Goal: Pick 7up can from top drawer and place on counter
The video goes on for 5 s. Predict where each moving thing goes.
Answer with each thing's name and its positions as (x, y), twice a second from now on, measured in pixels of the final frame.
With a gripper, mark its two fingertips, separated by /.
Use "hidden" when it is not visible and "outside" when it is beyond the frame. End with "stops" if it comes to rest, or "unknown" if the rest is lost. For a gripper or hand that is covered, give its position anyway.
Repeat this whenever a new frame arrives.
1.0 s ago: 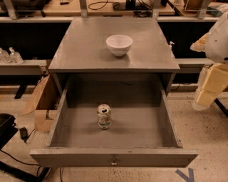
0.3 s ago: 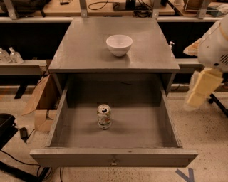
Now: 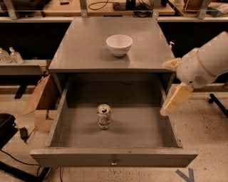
7up can: (104, 117) (104, 117) (104, 117) (104, 117) (104, 117) (103, 118) (102, 121) (98, 118) (95, 111) (88, 85) (78, 57)
robot gripper with yellow fingers: (163, 65)/(162, 113) (151, 69)/(147, 112) (144, 73)/(139, 114) (129, 83)/(125, 121) (114, 92)/(110, 128) (107, 99)/(104, 130) (97, 107)/(95, 126) (92, 105)/(91, 121) (90, 98)/(88, 114) (82, 69)/(77, 87) (71, 39)/(64, 54)

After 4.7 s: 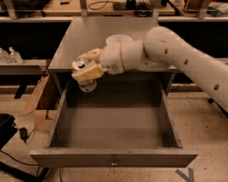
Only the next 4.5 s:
7up can: (84, 76) (74, 47) (56, 28) (57, 27) (61, 23) (68, 15) (78, 11) (78, 19) (77, 28) (76, 34)
robot gripper with yellow fingers: (78, 58)/(72, 75) (68, 29)/(61, 43) (46, 11)/(41, 20) (48, 10)/(42, 20) (53, 7)/(47, 15) (62, 2)/(56, 6) (73, 0)/(67, 2) (74, 6)/(67, 10) (74, 15)/(66, 19) (73, 21)/(66, 26)

